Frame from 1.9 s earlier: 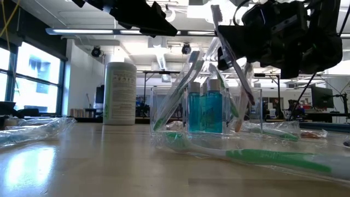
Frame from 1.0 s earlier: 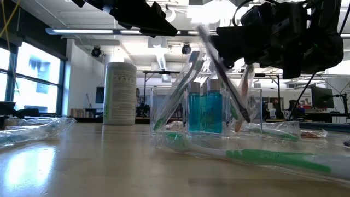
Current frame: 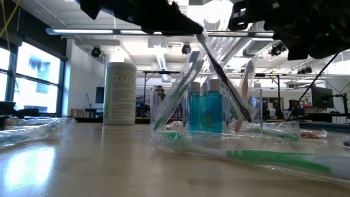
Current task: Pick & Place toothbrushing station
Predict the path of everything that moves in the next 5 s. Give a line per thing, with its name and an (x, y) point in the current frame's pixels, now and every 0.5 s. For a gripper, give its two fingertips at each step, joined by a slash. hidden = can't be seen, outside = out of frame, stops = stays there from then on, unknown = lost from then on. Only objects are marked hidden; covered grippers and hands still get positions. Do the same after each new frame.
wrapped blue toothbrush: (28, 133) (28, 133) (28, 133) (28, 133) (28, 133) (28, 133) (28, 134) (32, 132) (38, 128) (55, 118) (116, 79)
robot's left gripper: (201, 30)/(197, 27) (209, 25)/(207, 21) outside (123, 22)/(116, 15) (87, 54)/(85, 47) (21, 96)/(25, 90) (17, 123)/(31, 122) (24, 139)/(38, 139) (46, 145)/(47, 145) (82, 108)/(82, 108) (145, 42)/(145, 42)
robot's right gripper: outside outside outside outside outside outside (305, 4)/(281, 14) (307, 2)/(283, 13) (306, 3)/(282, 14) (304, 6)/(280, 17) (305, 10)/(282, 21)

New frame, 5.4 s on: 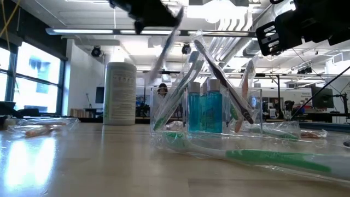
wrapped blue toothbrush: (166, 48) (176, 56) (174, 70) (170, 82) (170, 88) stops
robot's left gripper: (179, 25)/(179, 25) (186, 29)/(186, 29) (183, 44)/(183, 44) (176, 52)/(176, 52) (181, 69)/(181, 69) (179, 75)/(181, 66) (177, 69)/(180, 55) (167, 47)/(167, 31) (162, 40)/(161, 24) (159, 45)/(157, 29) (155, 52)/(153, 37)
robot's right gripper: (306, 13)/(283, 24) (301, 14)/(279, 25) (302, 16)/(280, 27) (302, 15)/(279, 26) (297, 17)/(276, 28) (285, 14)/(266, 25) (268, 32)/(260, 39) (265, 42)/(263, 43) (253, 38)/(255, 33) (245, 66)/(241, 56) (252, 107)/(243, 101)

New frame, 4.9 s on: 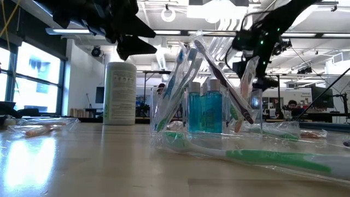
small blue mouthwash bottle: hidden hidden hidden hidden hidden (234, 51) (227, 18) (200, 8) (194, 7) stops
robot's left gripper: (156, 50)/(154, 35) (153, 55)/(150, 42) (154, 54)/(151, 41) (152, 57)/(149, 44) (152, 57)/(149, 44) (157, 52)/(155, 41) outside outside outside outside outside
robot's right gripper: (249, 101)/(241, 95) (248, 114)/(238, 108) (248, 129)/(237, 125) (247, 132)/(244, 131) (240, 125)/(239, 124) (233, 70)/(231, 69) (227, 21)/(225, 21) (193, 10)/(191, 11) (190, 10)/(188, 11) stops

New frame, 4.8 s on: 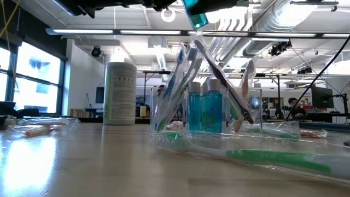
small blue mouthwash bottle: (194, 8) (194, 8) (195, 10) (196, 11) (198, 13) (196, 36) (194, 63) (195, 89) (198, 103) (196, 105) (195, 105)
robot's left gripper: outside outside outside outside outside (199, 35)/(198, 30) (194, 48)/(194, 44) (196, 62)/(196, 58) (198, 64)/(198, 57) (199, 38)/(197, 29) (124, 67)/(116, 60)
robot's right gripper: (191, 12)/(189, 13) (191, 12)/(189, 13) (192, 14)/(189, 17) outside/(231, 8) (258, 33)/(250, 41) (265, 47)/(258, 53) (266, 47)/(259, 53) (266, 47)/(259, 53) (268, 48)/(260, 54) (276, 43)/(264, 54) (277, 44)/(265, 54)

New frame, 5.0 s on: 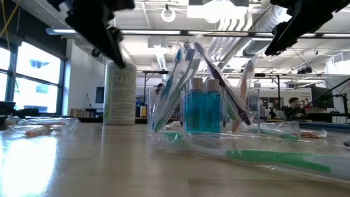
wrapped orange toothbrush: (38, 123) (38, 123) (38, 123) (38, 123) (40, 122) (63, 103) (104, 50) (141, 9) (185, 3) (185, 8) (184, 9)
robot's left gripper: (124, 67)/(116, 60) (51, 83)/(42, 86) (39, 112)/(27, 119) (28, 128)/(16, 137) (18, 134)/(11, 138) (57, 114)/(56, 114) (109, 51)/(108, 52) (151, 21)/(149, 23) (190, 8)/(189, 10) (190, 4)/(188, 6) (190, 4)/(189, 6)
robot's right gripper: (277, 44)/(265, 54) (277, 44)/(265, 54) (277, 45)/(265, 55) (277, 45)/(265, 55) (277, 45)/(265, 55) (278, 45)/(266, 55) (292, 38)/(273, 54) (293, 23)/(271, 46) (280, 39)/(255, 58) (305, 54)/(260, 77) (254, 34)/(231, 52)

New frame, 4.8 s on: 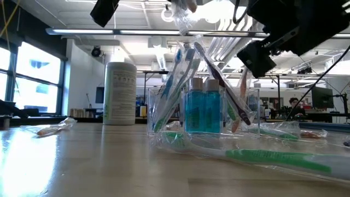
wrapped orange toothbrush: (185, 9) (182, 9) (191, 3) (208, 4) (209, 6) (213, 20) (228, 50) (250, 22) (239, 51) (236, 70) (235, 77)
robot's left gripper: (190, 4)/(188, 6) outside/(195, 1) outside outside outside outside outside/(204, 11) outside/(178, 11) (155, 17)/(151, 19) (155, 33)/(153, 32) (159, 40)/(158, 39)
robot's right gripper: (290, 54)/(253, 75) outside/(205, 3) outside outside outside outside outside/(229, 0) outside (238, 31)/(237, 32) (227, 61)/(227, 62) (227, 63)/(226, 65)

